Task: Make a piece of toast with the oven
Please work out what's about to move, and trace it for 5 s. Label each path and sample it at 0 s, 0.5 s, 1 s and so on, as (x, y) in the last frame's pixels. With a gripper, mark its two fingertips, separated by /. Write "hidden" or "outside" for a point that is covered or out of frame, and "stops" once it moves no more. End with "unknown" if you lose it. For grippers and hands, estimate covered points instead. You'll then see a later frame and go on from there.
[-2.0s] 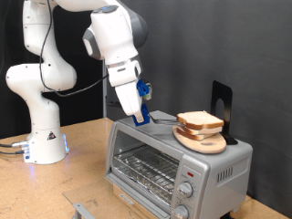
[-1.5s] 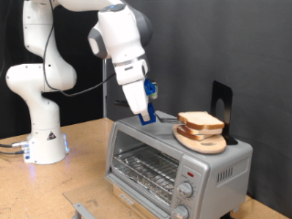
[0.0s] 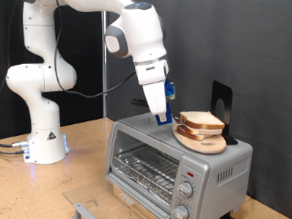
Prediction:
slice of white bread: (202, 120) (202, 120) (199, 115) (187, 109) (176, 109) (151, 108) (126, 108) (110, 126) (100, 147) (100, 156) (104, 163)
spatula with blue grip block: (167, 114) (171, 113) (167, 109) (155, 106) (144, 105) (119, 106) (94, 106) (80, 122) (70, 141) (70, 149) (73, 157)
gripper: (163, 119)/(163, 114) (167, 118)/(166, 113) (164, 115)/(164, 110) (151, 110)/(152, 105) (141, 112)/(143, 107) (111, 115)/(114, 109) (83, 112)/(88, 106) (73, 119)/(79, 113) (63, 147)/(70, 140) (63, 155)/(70, 147) (66, 165)/(71, 157)

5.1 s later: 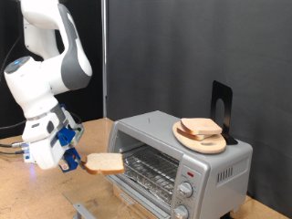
slice of white bread: (104, 164) (114, 168) (121, 171) (127, 171) (132, 170) (134, 168) (132, 166) (130, 164) (129, 163) (128, 163) (130, 167)
spatula with blue grip block: (73, 159) (82, 164) (90, 168) (96, 168) (102, 167) (105, 164) (103, 161) (102, 157) (100, 155) (97, 154) (99, 156)
gripper: (67, 166)/(72, 158) (76, 172)/(79, 164) (83, 176)/(85, 167) (91, 175)/(92, 167) (99, 174)/(98, 167) (104, 169)/(102, 163) (106, 165)/(103, 159) (103, 163)/(101, 157) (91, 160)/(90, 154) (89, 159)/(89, 153) (96, 161)/(96, 155)

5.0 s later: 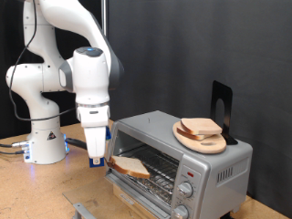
slice of white bread: (130, 167) (136, 167) (145, 162) (154, 165) stops
spatula with blue grip block: (99, 156) (108, 158) (104, 152) (96, 146) (89, 146) (84, 146) (73, 131) (88, 121) (109, 112) (130, 103) (138, 107)
gripper: (96, 161)/(96, 155) (105, 163)/(103, 157) (101, 159)/(99, 153) (94, 153)/(92, 146) (85, 151)/(85, 145) (80, 151)/(81, 144) (67, 140)/(69, 133) (65, 128)/(68, 122) (97, 118)/(97, 113) (128, 106)/(125, 102) (146, 101)/(142, 97)

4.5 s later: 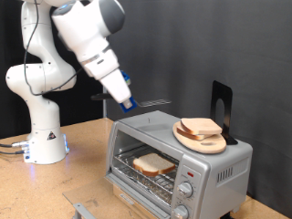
spatula with blue grip block: (130, 103) (138, 107) (147, 112) (152, 115) (153, 117) (154, 117) (155, 116) (157, 115) (159, 115) stops
gripper: (128, 106)/(125, 102) (146, 101)/(142, 97) (148, 111)/(145, 108) (152, 118)/(145, 110) (153, 121)/(144, 115) (155, 120)/(145, 118) (155, 120)/(145, 118) (158, 115)/(148, 114) (160, 110)/(150, 110) (157, 107)/(149, 105) (153, 94)/(146, 90)

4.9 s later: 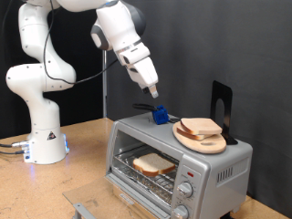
gripper: (154, 96)/(147, 93) (147, 94)/(140, 90) (123, 93)/(115, 88) (111, 92)/(104, 88) (94, 94)/(90, 90) (86, 101)/(82, 84) (87, 101)/(89, 83) (82, 99)/(88, 78) (68, 115)/(79, 90) (56, 132)/(67, 105) (57, 133)/(66, 106)

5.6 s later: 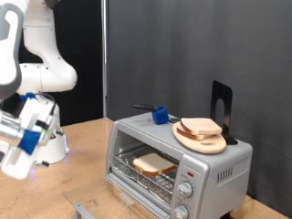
glass oven door with handle: (111, 207) (111, 207) (111, 206) (111, 205) (116, 191) (125, 178) (139, 171) (143, 169) stops
gripper: (49, 162)/(62, 136) (49, 190)/(64, 165) (60, 204)/(74, 179) (80, 193)/(88, 167) (85, 169)/(86, 142) (98, 153)/(98, 125) (115, 137)/(114, 111) (127, 126)/(127, 101) (113, 125)/(116, 100) (104, 123)/(108, 98) (100, 128)/(105, 100)

